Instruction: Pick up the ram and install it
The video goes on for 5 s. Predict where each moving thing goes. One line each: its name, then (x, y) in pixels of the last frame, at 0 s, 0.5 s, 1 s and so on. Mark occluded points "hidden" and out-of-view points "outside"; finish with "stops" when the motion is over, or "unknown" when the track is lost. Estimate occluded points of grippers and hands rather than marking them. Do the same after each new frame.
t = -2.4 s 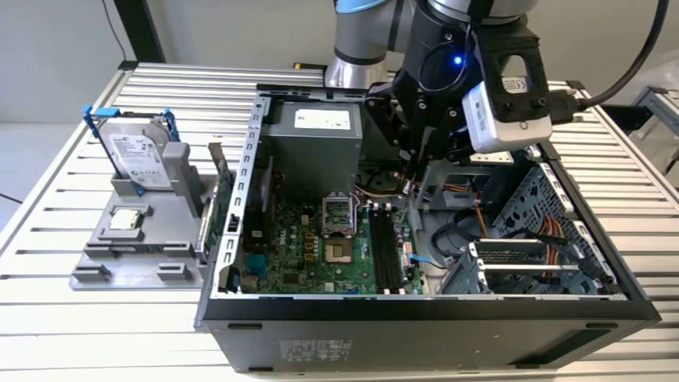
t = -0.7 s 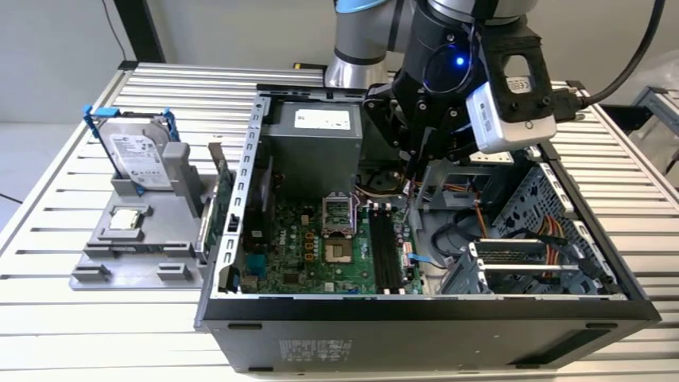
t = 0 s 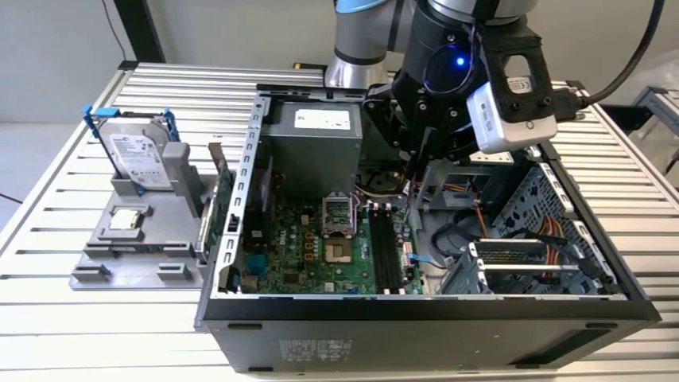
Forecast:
blue RAM stick: (413, 175) (413, 175) (413, 176) (412, 177) (412, 179) (412, 181) (412, 182) (412, 184) (412, 187) stops

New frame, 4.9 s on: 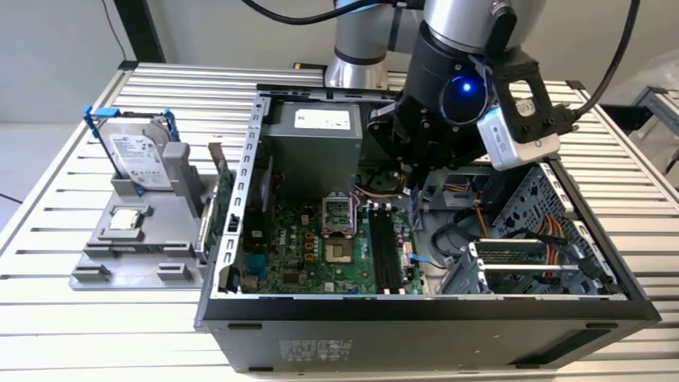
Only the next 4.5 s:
blue RAM stick: (412, 190) (412, 191) (412, 193) (412, 194) (412, 195) (414, 196) (415, 197) (418, 198) (422, 200) (422, 203)

